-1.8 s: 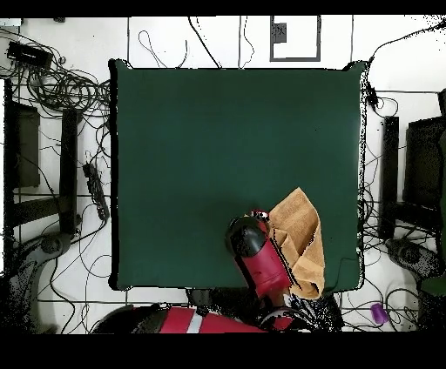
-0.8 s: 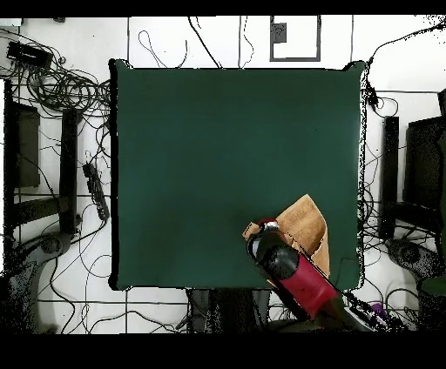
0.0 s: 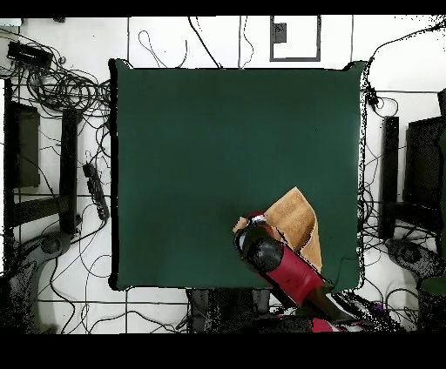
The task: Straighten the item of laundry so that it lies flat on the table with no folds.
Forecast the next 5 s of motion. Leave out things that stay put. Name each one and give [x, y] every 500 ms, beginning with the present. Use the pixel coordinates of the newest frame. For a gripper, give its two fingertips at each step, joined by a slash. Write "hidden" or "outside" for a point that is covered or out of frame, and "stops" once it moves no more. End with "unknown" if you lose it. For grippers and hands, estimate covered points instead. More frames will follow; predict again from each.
tan towel: [287, 244] [282, 237] [278, 232] [277, 229] [277, 228] [277, 228] [277, 228] [276, 228] [275, 225] [273, 217] [272, 208]
gripper: [260, 223]/[260, 224] [255, 217]/[255, 217] [251, 208]/[251, 209] [251, 205]/[251, 206] [251, 205]/[251, 206] [251, 205]/[251, 206] [251, 205]/[251, 205] [251, 204]/[251, 205] [251, 201]/[251, 202] [252, 192]/[252, 192] [253, 179]/[253, 180]

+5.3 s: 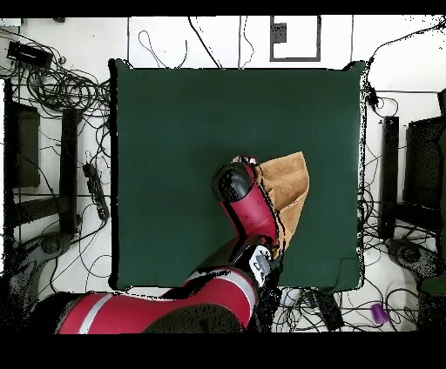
tan towel: [272, 201] [272, 194] [270, 187] [269, 182] stops
gripper: [254, 170]/[254, 170] [254, 163]/[254, 163] [253, 156]/[253, 156] [254, 145]/[252, 153] [253, 137]/[251, 150] [253, 137]/[251, 150] [253, 137]/[251, 150] [239, 146]/[238, 160] [225, 165]/[226, 179] [249, 191]/[251, 206] [267, 211]/[271, 225]

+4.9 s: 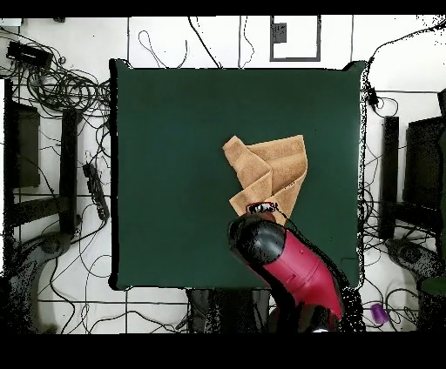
gripper: [264, 207]/[267, 221] [267, 217]/[271, 231] [266, 217]/[271, 231] [270, 216]/[275, 230] [273, 214]/[277, 228] [278, 215]/[282, 229] [278, 205]/[282, 218] [270, 176]/[275, 190] [256, 163]/[261, 176] [251, 163]/[255, 176] [250, 162]/[254, 175]

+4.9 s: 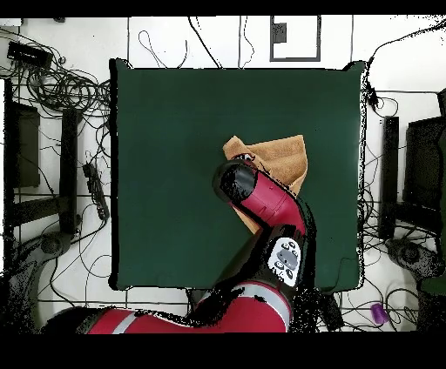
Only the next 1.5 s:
gripper: [251, 162]/[254, 175] [241, 162]/[245, 175] [233, 161]/[236, 174] [235, 166]/[238, 180]

